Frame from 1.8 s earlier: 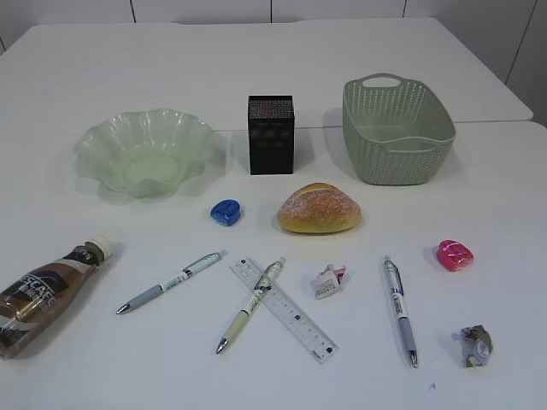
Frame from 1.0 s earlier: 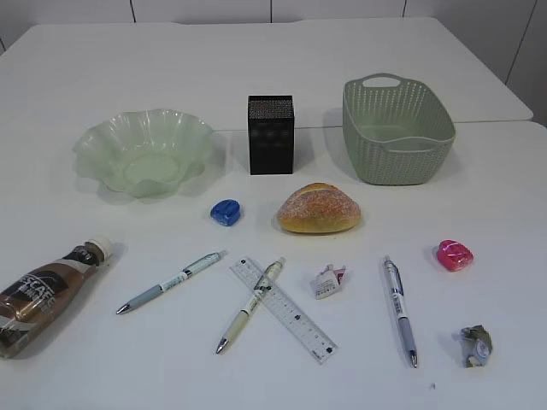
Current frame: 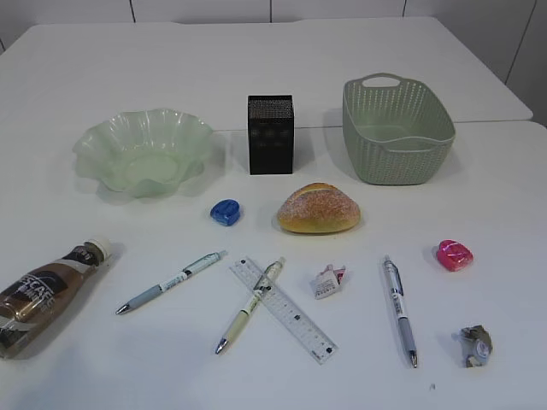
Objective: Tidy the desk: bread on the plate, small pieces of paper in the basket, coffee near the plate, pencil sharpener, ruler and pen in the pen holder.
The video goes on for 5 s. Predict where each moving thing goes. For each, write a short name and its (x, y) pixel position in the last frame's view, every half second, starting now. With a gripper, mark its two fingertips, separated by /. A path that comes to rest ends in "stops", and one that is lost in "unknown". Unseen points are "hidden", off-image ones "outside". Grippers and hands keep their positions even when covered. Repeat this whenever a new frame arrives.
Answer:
robot's left gripper: outside outside outside outside/(7, 104) (61, 74)/(106, 114) (106, 87)/(148, 111) (192, 119)/(221, 137) (240, 165)/(260, 185) (254, 145)/(271, 172) (299, 155)/(317, 183) (322, 158)/(341, 185)

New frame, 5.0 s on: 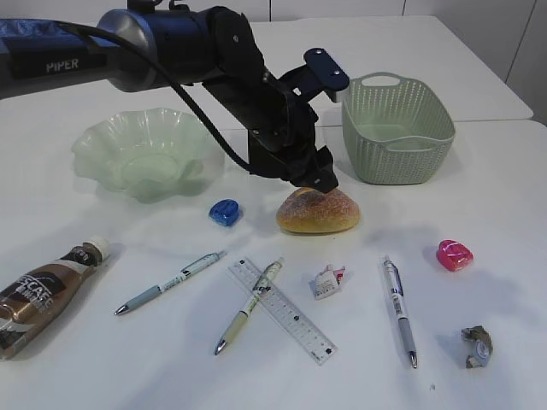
bread roll: (318, 209) (318, 209) (318, 210) (320, 212) (321, 212) (319, 217) (317, 208) (299, 178) (250, 136) (182, 97) (120, 74)
robot's left gripper: (322, 158)/(341, 185) (321, 160)/(341, 191) (321, 171)/(342, 200) (325, 188)/(346, 216) (329, 197)/(341, 213) (330, 205)/(337, 215) (327, 195)/(335, 204) (309, 164)/(318, 173) (253, 119)/(266, 127) (179, 80)/(194, 86) (108, 59)/(124, 63)

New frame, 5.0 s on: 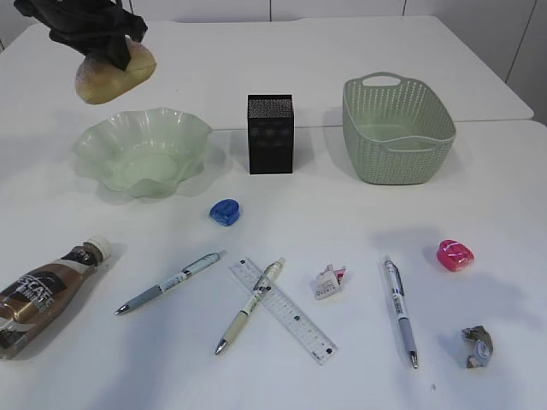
bread roll: (115, 73) (127, 106) (147, 131) (150, 146) (146, 153) (142, 161) stops
robot's left gripper: (105, 57)/(121, 60) (122, 93)/(136, 96) (145, 119)/(158, 121) (139, 129)/(163, 132) (129, 133)/(164, 135) (122, 142)/(158, 144) (94, 113)/(134, 116) (59, 49)/(101, 52) outside/(35, 51) outside outside

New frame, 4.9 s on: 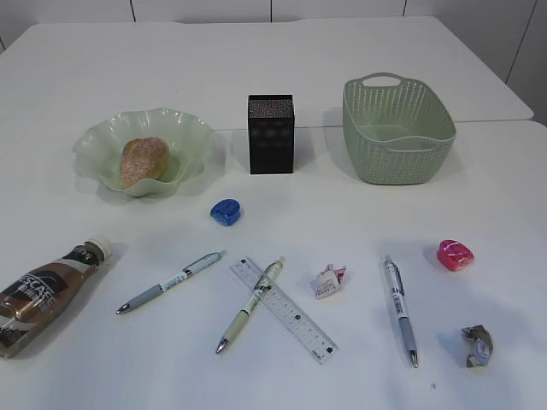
robot's right gripper: outside (543, 320)/outside (512, 326)/outside (471, 335)/(525, 333) (468, 335)/(519, 330) (466, 348)/(516, 343) (462, 344)/(513, 340) (459, 354)/(509, 350) (459, 355)/(509, 351) (466, 352)/(502, 349) (484, 353)/(490, 352)

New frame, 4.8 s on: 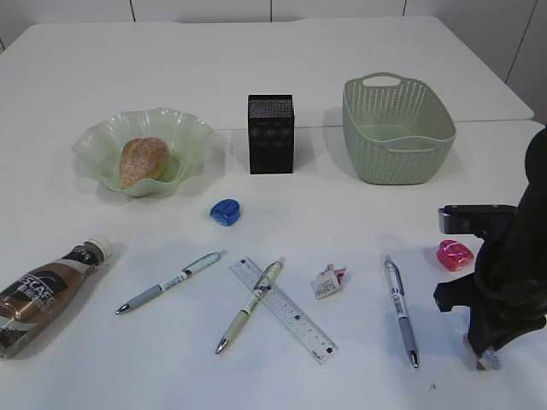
grey crumpled paper: (483, 351) (482, 318) (481, 285) (455, 153) (423, 73) (397, 76) (396, 95) (409, 126) (414, 148) (414, 148) hidden
robot's right gripper: (478, 351)/(491, 350) (497, 368)/(502, 367) (492, 319)/(497, 319) (450, 157)/(454, 157) (424, 55)/(428, 54) (396, 68)/(399, 68) (399, 89)/(403, 88) (396, 106)/(416, 102) (400, 101)/(433, 98) (397, 71)/(432, 72) (389, 103)/(426, 105)

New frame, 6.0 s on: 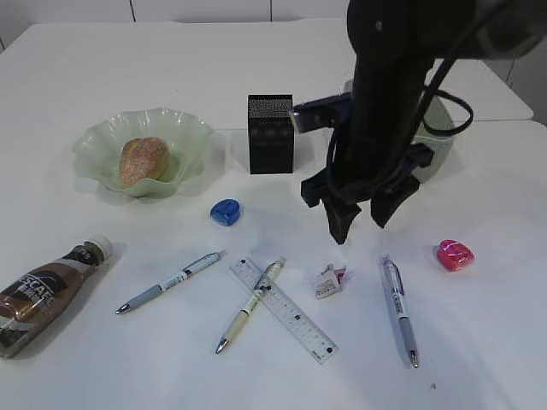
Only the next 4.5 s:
white and pink crumpled paper: (328, 282) (328, 282) (328, 282) (328, 282) (328, 282) (329, 282) (329, 278) (325, 267) (322, 256) (320, 252)
robot's right gripper: (338, 238)/(374, 223) (324, 271)/(361, 259) (321, 269)/(357, 257) (318, 280)/(358, 267) (313, 290)/(353, 278) (310, 292)/(348, 281) (323, 293)/(341, 287) (317, 276)/(335, 271) (309, 256)/(326, 252) (309, 257)/(326, 252)

